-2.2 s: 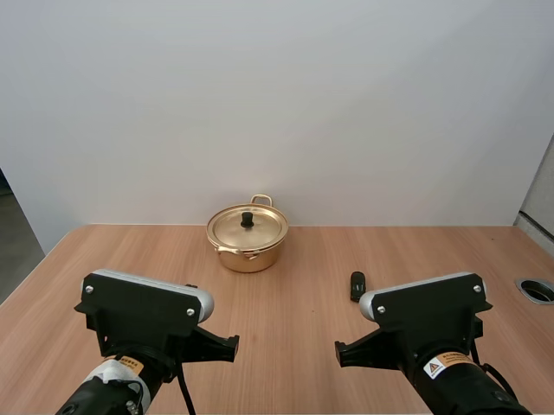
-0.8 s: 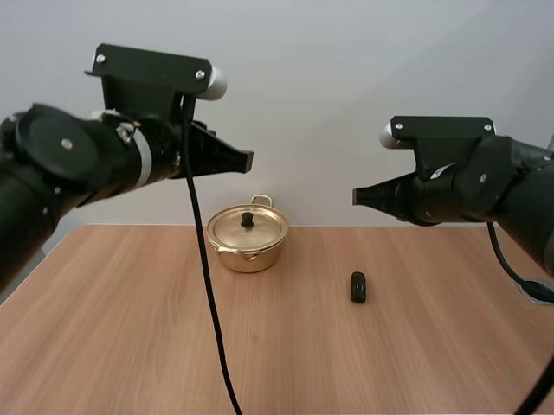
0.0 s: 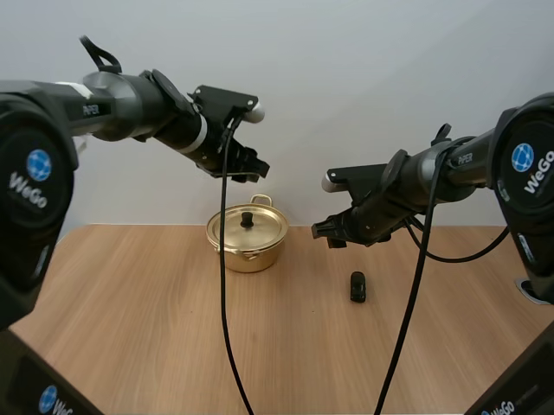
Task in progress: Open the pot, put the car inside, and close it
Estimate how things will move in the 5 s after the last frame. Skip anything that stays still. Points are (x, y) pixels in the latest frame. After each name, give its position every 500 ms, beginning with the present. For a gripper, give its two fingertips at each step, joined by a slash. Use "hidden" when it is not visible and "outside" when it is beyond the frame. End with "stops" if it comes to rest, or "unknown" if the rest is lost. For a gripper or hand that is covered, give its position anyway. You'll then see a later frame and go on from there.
gold lid with black knob: (248, 227) (254, 225) (256, 224) (255, 225) (255, 225) (255, 225) (255, 225) (255, 225) (255, 225) (255, 221) (251, 194)
robot's left gripper: (234, 168)/(259, 177) (249, 227)/(270, 234) (247, 217)/(268, 224) (247, 212)/(268, 219) (243, 175)/(250, 177) (207, 134)/(207, 134) (252, 197)/(255, 198) (242, 196)/(262, 202) (252, 209)/(271, 217) (252, 213)/(262, 218) (251, 180)/(262, 185)
robot's right gripper: (331, 243)/(361, 240) (331, 254)/(360, 250) (331, 254)/(361, 251) (331, 254)/(361, 251) (337, 252)/(354, 250) (349, 219)/(349, 219) (347, 217)/(358, 216) (336, 242)/(363, 238) (336, 243)/(362, 239) (336, 243)/(362, 239) (340, 264)/(366, 262)

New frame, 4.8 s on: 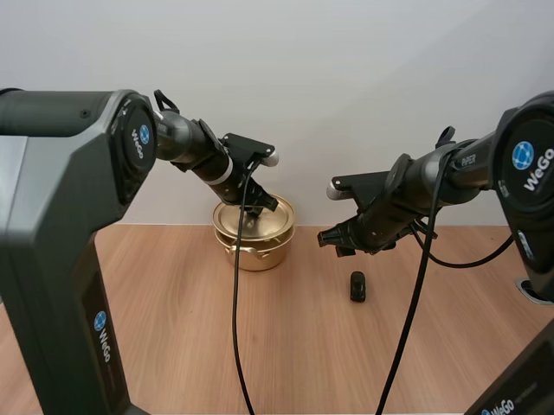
gold lid with black knob: (254, 216) (246, 160) (239, 103) (232, 47) (220, 29) (208, 11) (203, 0) (209, 0) (225, 74) (242, 148) (249, 196)
black toy car: (358, 287) (359, 286) (359, 284) (359, 283) (320, 263) (281, 243) (258, 235) (259, 245) stops
robot's left gripper: (252, 204)/(262, 209) (247, 125)/(259, 131) (231, 41)/(248, 50) (227, 25)/(244, 35) (226, 25)/(244, 34) outside outside outside (213, 26)/(231, 32) (244, 152)/(256, 156) (247, 186)/(258, 189)
robot's right gripper: (339, 253)/(366, 250) (341, 272)/(367, 268) (348, 282)/(373, 280) (351, 286)/(367, 285) (348, 253)/(365, 252) (275, 200)/(290, 195) (255, 244)/(268, 239) (257, 232)/(270, 227) (355, 188)/(355, 188) (383, 175)/(383, 175) (382, 175)/(382, 175)

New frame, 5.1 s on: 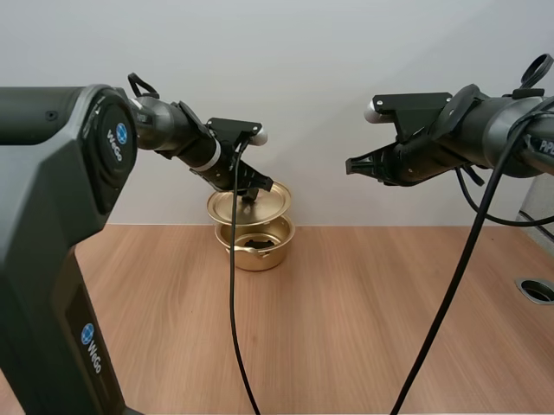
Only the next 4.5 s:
gold lid with black knob: (249, 202) (249, 218) (255, 218) (255, 220) (255, 223) stops
robot's left gripper: (247, 191)/(258, 194) (247, 205)/(258, 209) (251, 206)/(263, 209) (247, 181)/(249, 181) (231, 127)/(231, 127) (194, 138)/(194, 138) (174, 238)/(175, 238) (174, 284)/(174, 284) (176, 290)/(176, 290) (176, 290)/(176, 290)
robot's right gripper: (382, 175)/(382, 175) (382, 175)/(382, 175) (382, 175)/(382, 175) (378, 174)/(378, 174) (382, 149)/(382, 149) (389, 189)/(389, 189) (390, 244)/(390, 244) (396, 282)/(396, 282) (390, 306)/(390, 306) (387, 307)/(387, 307)

